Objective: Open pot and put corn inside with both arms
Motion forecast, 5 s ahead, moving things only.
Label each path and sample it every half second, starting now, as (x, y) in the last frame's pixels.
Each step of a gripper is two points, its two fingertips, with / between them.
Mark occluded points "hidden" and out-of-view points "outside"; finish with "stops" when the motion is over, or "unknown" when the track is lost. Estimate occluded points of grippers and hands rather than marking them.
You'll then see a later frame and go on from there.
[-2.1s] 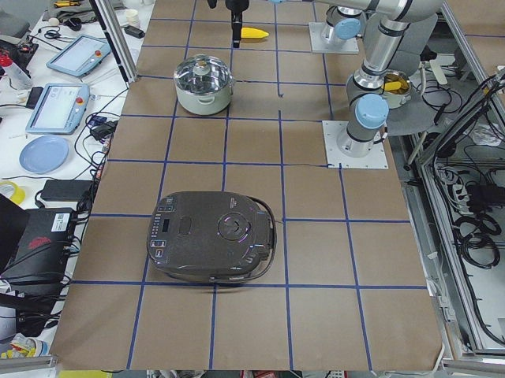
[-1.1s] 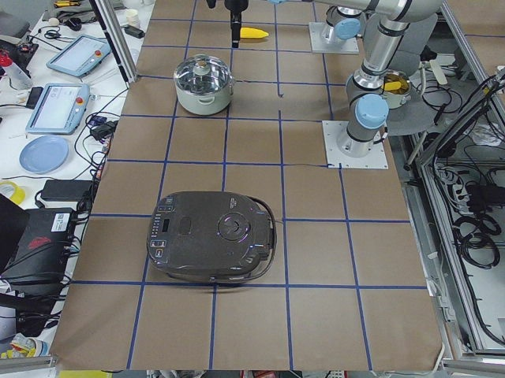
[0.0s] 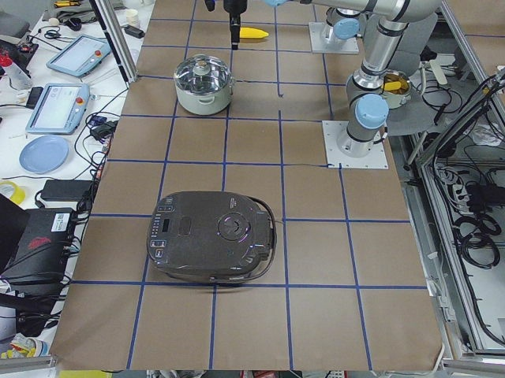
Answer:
glass pot lid: (203, 73) (203, 73) (203, 73) (203, 73) (203, 73) (202, 74) (202, 81) (201, 104) (200, 127) (206, 143) (215, 156)
yellow corn cob: (251, 33) (251, 33) hidden hidden hidden hidden hidden hidden (226, 13) (218, 23) (205, 35)
right gripper: (234, 50)/(235, 42) (227, 57)/(227, 49) (215, 63)/(216, 55) (203, 70)/(204, 62) (198, 72)/(199, 65) (199, 71)/(200, 65) (199, 77)/(200, 72) (197, 101)/(198, 96) (195, 125)/(196, 120) (202, 142)/(203, 136) (211, 155)/(212, 149)
left gripper: outside outside outside (242, 33)/(242, 27) (243, 33)/(243, 28) (243, 34)/(243, 29) (241, 33)/(241, 28) (232, 26)/(232, 21) (223, 20)/(223, 14) (211, 27)/(211, 21) (197, 40)/(198, 33)

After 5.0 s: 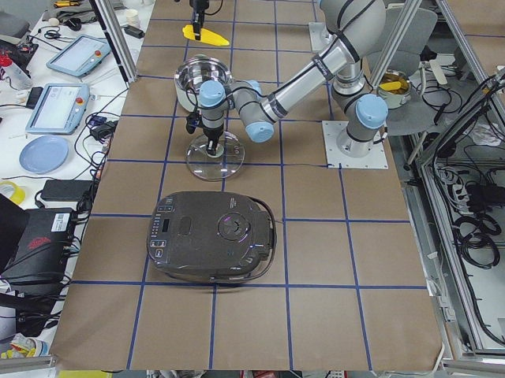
yellow corn cob: (205, 35) (205, 56) (204, 69) (203, 81) (203, 87) stops
right gripper: (211, 155)/(212, 149) (208, 156)/(210, 147) (212, 123)/(213, 115) (216, 86)/(217, 77) (221, 64)/(222, 56) (224, 58)/(225, 51) stops
left gripper: (197, 40)/(198, 33) (197, 61)/(197, 54) (197, 66)/(198, 59) (197, 69)/(198, 61) (200, 50)/(201, 44) (203, 31)/(204, 25) outside outside outside outside outside

